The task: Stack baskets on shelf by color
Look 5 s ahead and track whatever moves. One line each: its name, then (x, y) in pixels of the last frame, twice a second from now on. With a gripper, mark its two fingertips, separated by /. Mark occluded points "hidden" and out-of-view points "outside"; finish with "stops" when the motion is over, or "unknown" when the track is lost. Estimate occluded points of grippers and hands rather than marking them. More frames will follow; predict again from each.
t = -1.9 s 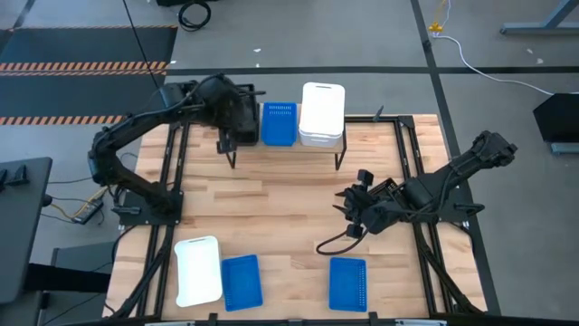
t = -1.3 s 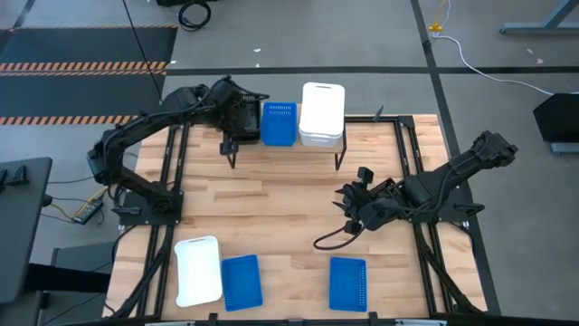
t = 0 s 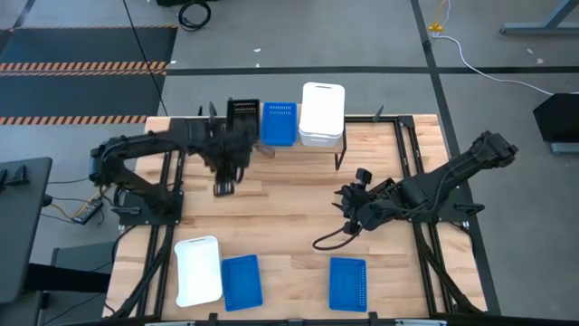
blue perforated basket: (242, 283) (242, 283) (242, 283) (242, 283) (242, 283) (242, 283) (250, 267) (275, 202) (278, 125) (280, 110) (279, 114)
robot's left gripper: (233, 173)/(233, 179) (216, 228)/(216, 234) (215, 271)/(217, 278) (238, 298)/(239, 305) (242, 307)/(243, 314) (242, 302)/(244, 315) (252, 294)/(252, 294) (273, 227)/(273, 227) (281, 157)/(281, 157) (281, 132)/(281, 132) (281, 131)/(281, 131)
robot's right gripper: (332, 203)/(335, 193) (326, 218)/(328, 209) (325, 217)/(326, 208) (331, 222)/(332, 213) (333, 219)/(335, 211) (333, 218)/(335, 210) (333, 217)/(335, 208) (333, 217)/(335, 208) (333, 217)/(335, 208) (331, 213)/(333, 205) (331, 212)/(333, 203)

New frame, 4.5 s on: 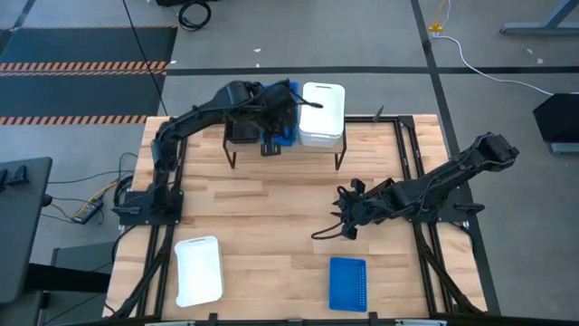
robot's left gripper: (281, 132)/(281, 132) (281, 131)/(281, 131) (277, 138)/(277, 139) (278, 136)/(278, 140) (279, 136)/(279, 143) (277, 144)/(277, 151) (292, 167)/(292, 174) (317, 164)/(318, 172) (322, 176)/(322, 184) (288, 173)/(288, 181) (268, 167)/(269, 174)
robot's right gripper: (331, 213)/(333, 205) (331, 212)/(333, 203) (331, 212)/(333, 203) (331, 212)/(333, 203) (332, 212)/(334, 203) (332, 212)/(334, 203) (332, 212)/(334, 204) (334, 214)/(336, 206) (334, 216)/(336, 207) (333, 214)/(334, 205) (321, 206)/(322, 197)

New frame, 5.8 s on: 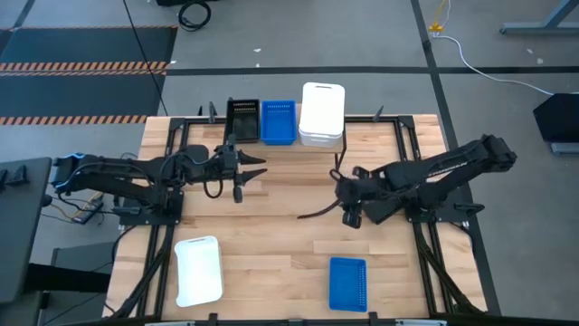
black perforated basket: (383, 201) (383, 201) (363, 202) (343, 203) (324, 204) (324, 204) (320, 204) (313, 204) stops
robot's left gripper: (267, 161)/(268, 169) (266, 168)/(267, 176) (266, 169)/(267, 177) (266, 168)/(267, 177) (266, 168)/(267, 177) (270, 172)/(270, 180) (270, 178)/(270, 186) (270, 186)/(270, 194) (293, 202)/(292, 209) (303, 214)/(303, 226) (303, 221)/(302, 234)
robot's right gripper: (338, 206)/(340, 197) (363, 214)/(368, 206) (366, 219)/(374, 209) (346, 226)/(349, 219) (324, 228)/(324, 221) (359, 213)/(361, 207) (340, 205)/(340, 199) (346, 207)/(347, 201) (339, 207)/(340, 201) (343, 204)/(344, 197) (344, 206)/(346, 194)

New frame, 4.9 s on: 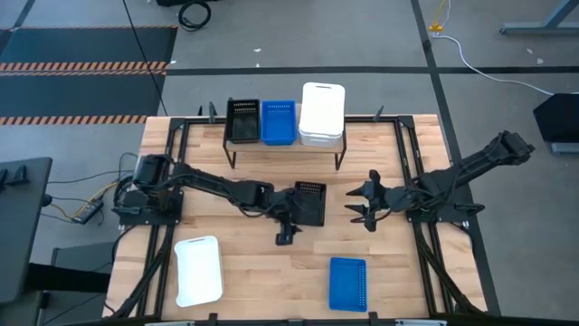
black perforated basket: (308, 204) (308, 204) (305, 204) (303, 201) (294, 180) (261, 146) (242, 121) (239, 114) (240, 115) (242, 117) (243, 120)
robot's left gripper: (303, 219)/(302, 232) (306, 219)/(305, 232) (303, 217)/(303, 227) (303, 221)/(303, 221) (297, 202)/(297, 202) (269, 171)/(269, 171) (246, 146)/(246, 146) (241, 135)/(241, 135) (241, 132)/(241, 134) stops

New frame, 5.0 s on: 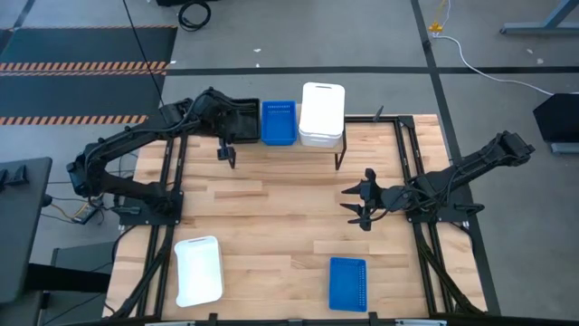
white plastic basket: (199, 271) (199, 271) (199, 271) (199, 271) (199, 270) (198, 267) (197, 264) (197, 263) (198, 259) (207, 241) (235, 193)
robot's left gripper: (243, 129)/(243, 133) (244, 168)/(244, 173) (224, 221)/(225, 230) (216, 281)/(218, 291) (207, 308)/(209, 317) (204, 302)/(206, 310) (200, 295)/(202, 303) (202, 294)/(204, 302) (210, 286)/(212, 293) (224, 273)/(224, 274) (246, 228)/(246, 229)

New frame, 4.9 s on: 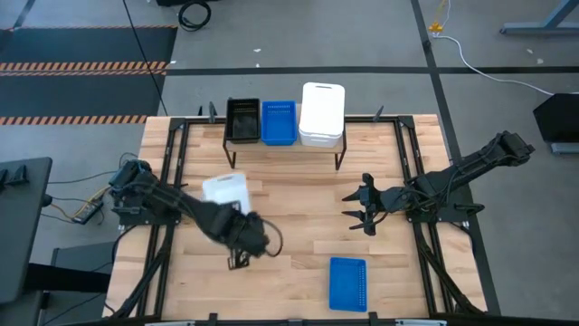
white plastic basket: (228, 207) (262, 143) (284, 107) (304, 83) (316, 87) (316, 97) (319, 103) (319, 104) (319, 104) (318, 103) (316, 100)
robot's left gripper: (240, 240)/(240, 240) (268, 179)/(268, 179) (289, 144)/(289, 144) (310, 114)/(310, 115) (320, 120)/(320, 121) (321, 126)/(321, 129) (323, 123)/(323, 129) (317, 118)/(317, 124) (304, 118)/(306, 125) (301, 115)/(304, 127) (306, 121)/(307, 131)
robot's right gripper: (342, 212)/(342, 200) (342, 211)/(342, 200) (340, 200)/(341, 189) (337, 192)/(340, 181) stops

